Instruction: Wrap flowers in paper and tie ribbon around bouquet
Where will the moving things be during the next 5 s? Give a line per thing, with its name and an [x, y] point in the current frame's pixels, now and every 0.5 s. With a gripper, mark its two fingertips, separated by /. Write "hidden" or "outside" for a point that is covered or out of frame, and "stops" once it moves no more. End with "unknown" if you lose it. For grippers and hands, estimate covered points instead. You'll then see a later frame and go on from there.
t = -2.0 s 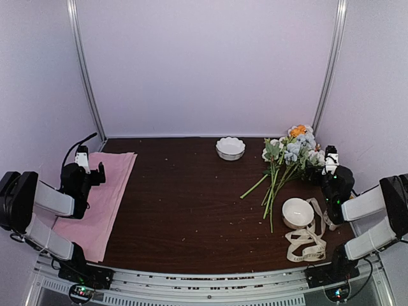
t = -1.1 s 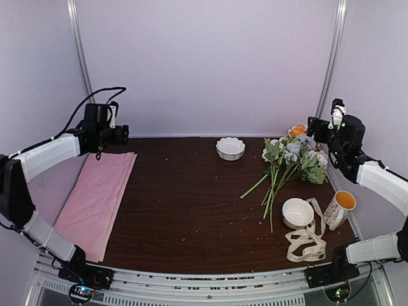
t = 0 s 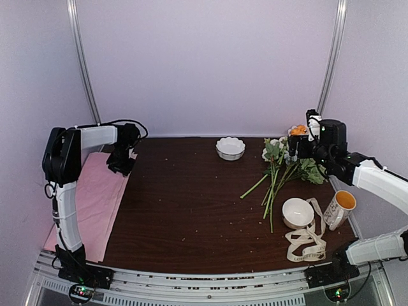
pink wrapping paper: [95, 205] [95, 205] [95, 205] [116, 195] [136, 184] [159, 181] [172, 201] [170, 207] [160, 202] [159, 202] [157, 204]
robot's left gripper: [116, 173]/[125, 176] [115, 180]/[124, 184] [116, 183]/[123, 187] [118, 186]/[118, 186] [159, 138]/[159, 138] [149, 117]/[150, 117] [125, 158]/[125, 158] [113, 172]/[113, 172] [103, 162]/[103, 162] [106, 162]/[106, 163] [107, 164]/[107, 164]
robot's right gripper: [288, 139]/[312, 139] [291, 135]/[316, 134] [301, 127]/[326, 127] [306, 124]/[331, 124] [285, 127]/[307, 124] [262, 130]/[282, 124] [236, 148]/[257, 140] [218, 203]/[233, 189] [202, 233]/[212, 217] [208, 177]/[224, 174] [215, 164]/[229, 168]

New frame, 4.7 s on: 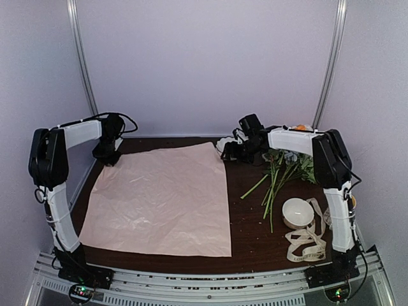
pink wrapping paper: [160, 203] [154, 205] [148, 208] [144, 210] [150, 208] [156, 205] [166, 202] stops
robot's left gripper: [107, 164]/[107, 164] [107, 164]/[107, 164] [106, 163]/[106, 163] [106, 155]/[106, 155] [123, 139]/[123, 139] [135, 152]/[135, 152] [129, 136]/[140, 147] [111, 128]/[129, 140] [116, 165]/[136, 176] [117, 159]/[137, 169] [108, 157]/[129, 165]
robot's right gripper: [221, 158]/[236, 161] [210, 165]/[223, 171] [204, 171]/[204, 171] [199, 183]/[199, 183] [204, 174]/[204, 174] [217, 177]/[224, 188] [261, 150]/[271, 156] [280, 159]/[287, 160] [283, 164]/[291, 167] [279, 169]/[286, 170] [273, 181]/[278, 181]

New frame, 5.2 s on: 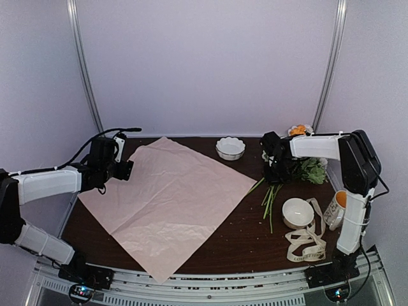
white rose stem with leaves: [273, 175] [271, 177] [268, 177] [271, 161] [271, 136] [250, 80] [193, 80] [185, 85] [167, 142] [166, 162] [170, 168]
robot's left gripper: [108, 157]/[129, 164] [108, 157]/[129, 165] [109, 158]/[129, 165] [109, 158]/[130, 165] [109, 157]/[130, 165] [170, 140]/[183, 157] [200, 145]/[201, 158] [196, 144]/[196, 144] [168, 177]/[169, 177] [160, 188]/[166, 185] [147, 177]/[157, 173]
robot's right gripper: [272, 184]/[276, 183] [268, 186]/[271, 186] [264, 190]/[269, 189] [266, 189]/[267, 189] [272, 153]/[272, 154] [232, 112]/[232, 112] [187, 126]/[188, 126] [189, 123]/[200, 120] [234, 135]/[251, 136] [260, 158]/[275, 160] [271, 167]/[282, 170]

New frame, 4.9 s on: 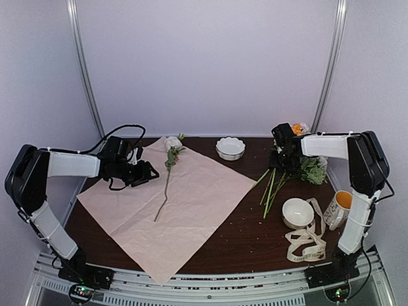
orange flower stem: [279, 165] [278, 164] [276, 164] [279, 162] [279, 151] [236, 102] [197, 83] [185, 92] [159, 132] [157, 167] [160, 169]
robot's left gripper: [149, 180]/[159, 175] [144, 175]/[154, 171] [142, 171]/[153, 168] [140, 169]/[151, 167] [140, 167]/[151, 165] [166, 147]/[177, 154] [191, 137]/[195, 144] [195, 141]/[195, 141] [162, 161]/[162, 161] [155, 189]/[160, 189] [147, 183]/[160, 181]
robot's right gripper: [272, 166]/[283, 169] [270, 166]/[279, 168] [268, 177]/[272, 178] [274, 174]/[276, 174] [274, 160]/[275, 160] [236, 113]/[237, 113] [184, 122]/[184, 122] [179, 127]/[185, 125] [229, 121]/[241, 124] [260, 153]/[273, 156] [284, 167]/[293, 170]

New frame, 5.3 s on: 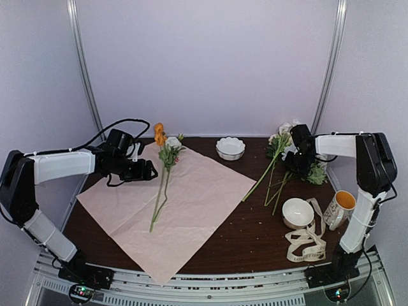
light blue flower stem: [293, 161] [292, 160] [292, 159] [295, 150] [269, 101] [212, 70] [185, 77] [170, 114] [165, 152] [180, 168] [182, 170]
robot's left gripper: [143, 176]/[157, 175] [143, 175]/[157, 174] [142, 175]/[157, 175] [139, 169]/[154, 170] [144, 156]/[159, 159] [182, 136]/[187, 146] [189, 137]/[190, 142] [176, 145]/[177, 145] [159, 180]/[162, 180] [151, 178]/[163, 177] [149, 175]/[161, 174]
robot's right gripper: [287, 169]/[294, 173] [280, 170]/[287, 172] [283, 175]/[290, 176] [289, 174]/[290, 174] [280, 110]/[280, 110] [195, 105]/[195, 105] [177, 116]/[177, 116] [212, 111]/[217, 112] [273, 143]/[280, 146] [275, 150]/[281, 154] [268, 157]/[275, 162]

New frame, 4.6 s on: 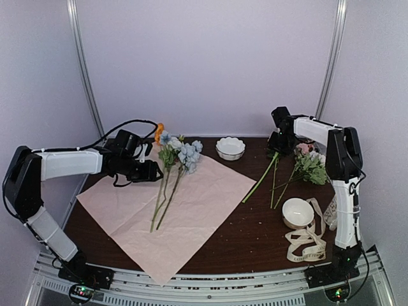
white flower with thick green stem: [275, 156] [275, 156] [274, 156] [277, 129] [225, 129] [178, 161] [177, 175] stops
robot's left gripper: [151, 177]/[163, 176] [149, 174]/[161, 174] [148, 171]/[161, 171] [142, 166]/[159, 168] [114, 162]/[134, 161] [101, 168]/[122, 169] [100, 166]/[121, 168] stops
robot's right gripper: [274, 150]/[280, 153] [268, 158]/[274, 162] [269, 162]/[271, 164] [277, 156]/[278, 157] [216, 122]/[216, 122] [173, 169]/[179, 172] [261, 143]/[268, 148] [291, 167]/[297, 175] [296, 169]/[302, 177] [301, 170]/[308, 180] [300, 175]/[300, 175]

